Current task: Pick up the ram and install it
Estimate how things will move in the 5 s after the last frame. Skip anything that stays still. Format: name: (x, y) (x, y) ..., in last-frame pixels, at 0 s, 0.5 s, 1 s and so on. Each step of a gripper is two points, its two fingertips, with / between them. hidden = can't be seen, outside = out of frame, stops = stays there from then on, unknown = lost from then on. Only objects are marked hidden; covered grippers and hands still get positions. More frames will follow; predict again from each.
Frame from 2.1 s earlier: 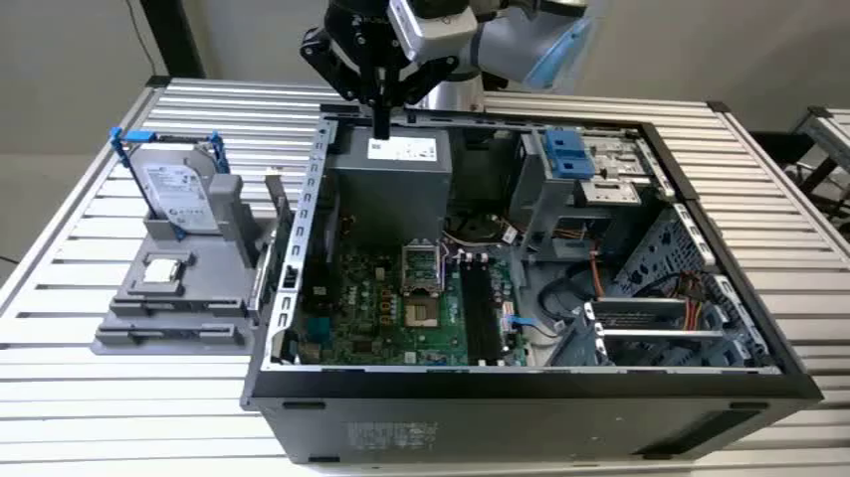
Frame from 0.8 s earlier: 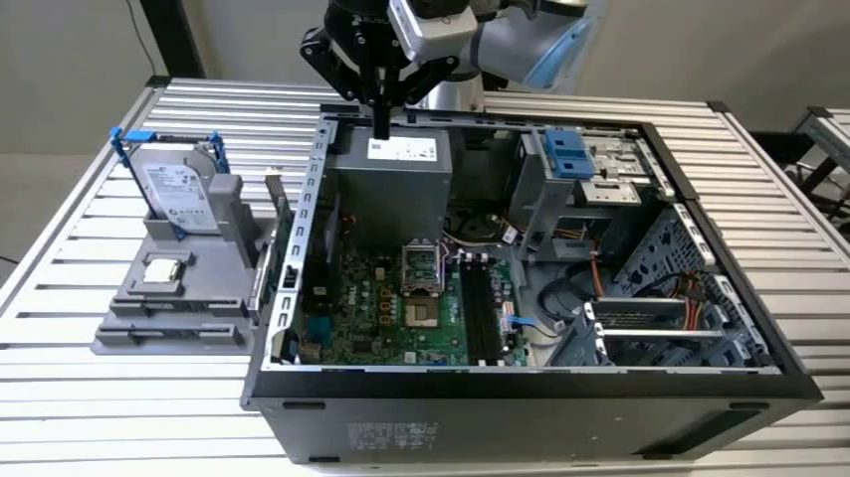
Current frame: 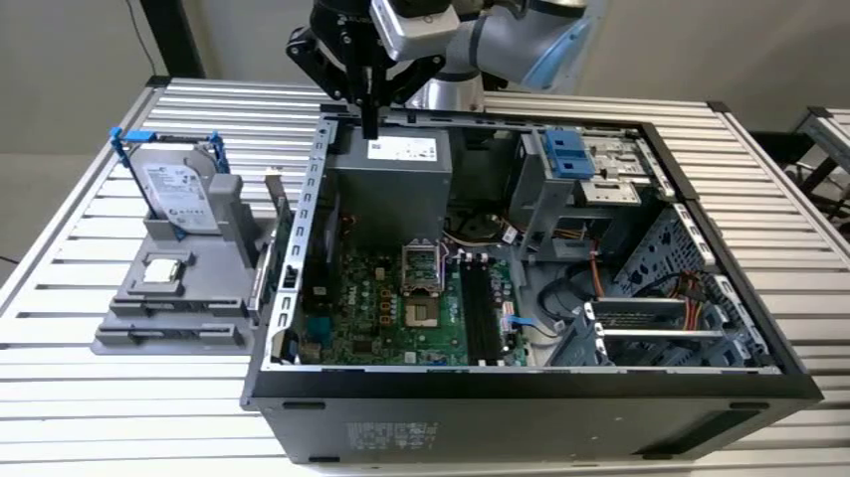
gripper: (373, 135)/(373, 135) (365, 135)/(365, 135) (358, 135)/(358, 135) (351, 134)/(351, 134) (343, 134)/(343, 134) (339, 134)/(339, 134) (334, 134)/(334, 134) (328, 134)/(328, 134) (322, 134)/(322, 134) (316, 133)/(316, 133) (310, 133)/(310, 133)

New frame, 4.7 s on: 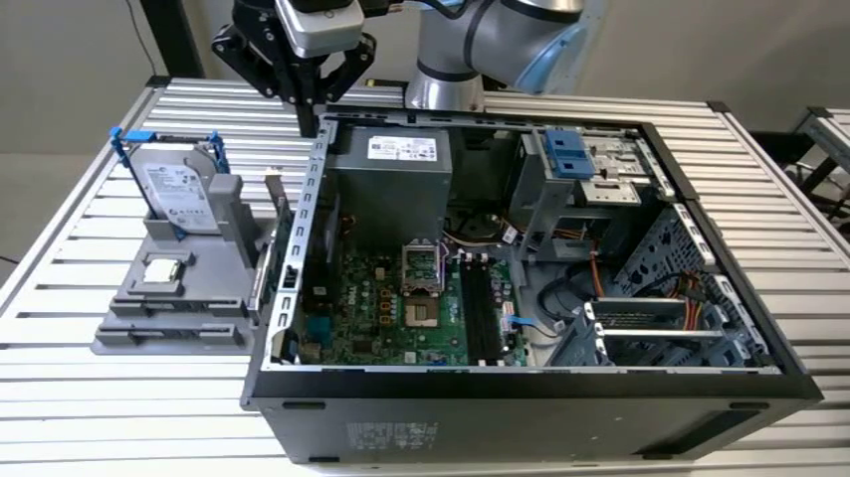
gripper: (313, 133)/(313, 133) (308, 133)/(308, 133) (302, 133)/(302, 133) (295, 133)/(295, 133) (289, 133)/(289, 133) (284, 133)/(284, 133) (280, 132)/(280, 132) (276, 132)/(276, 132) (273, 132)/(273, 132) (270, 132)/(270, 132) (266, 132)/(266, 132)

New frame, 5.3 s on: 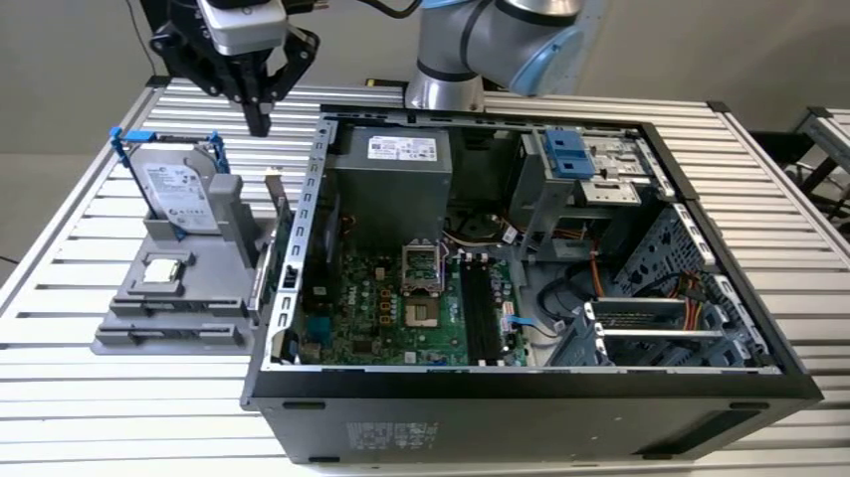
gripper: (264, 132)/(264, 132) (261, 132)/(261, 132) (258, 132)/(258, 132) (255, 132)/(255, 132) (251, 132)/(251, 132) (244, 132)/(244, 132) (238, 131)/(238, 131) (232, 131)/(232, 131) (227, 131)/(227, 131) (222, 131)/(222, 131) (217, 131)/(217, 131)

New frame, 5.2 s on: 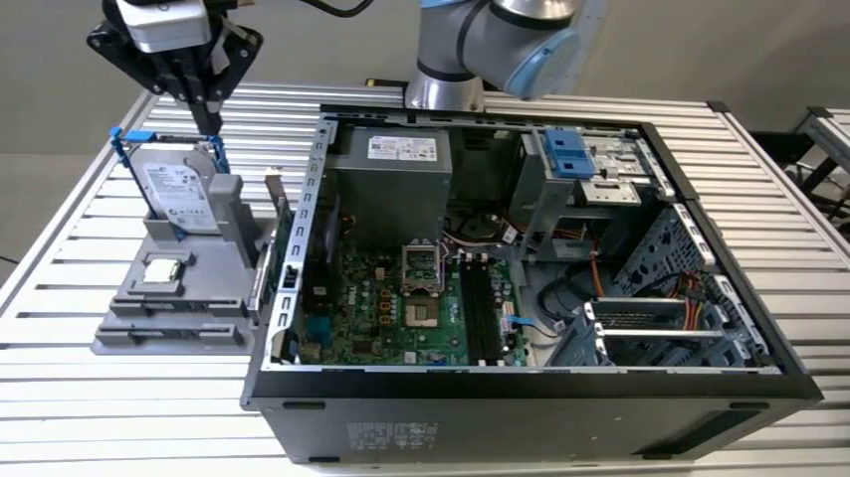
gripper: (215, 131)/(215, 131) (210, 131)/(210, 131) (206, 131)/(206, 131) (202, 131)/(202, 131) (198, 131)/(198, 131) (190, 130)/(190, 130) (181, 130)/(181, 130) (171, 130)/(171, 130) (163, 130)/(163, 130) (152, 129)/(152, 129) (145, 129)/(145, 129)

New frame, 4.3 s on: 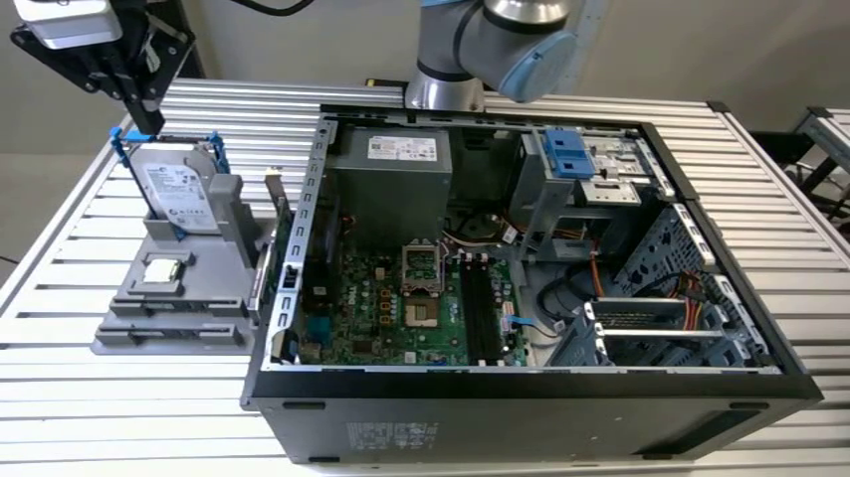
gripper: (156, 130)/(156, 130) (148, 129)/(148, 129) (141, 129)/(141, 129) (134, 129)/(134, 129) (133, 129)/(133, 129) (128, 140)/(128, 140) (117, 151)/(117, 151) (108, 161)/(108, 161) (103, 169)/(103, 169) (99, 175)/(99, 175) (95, 181)/(95, 181)

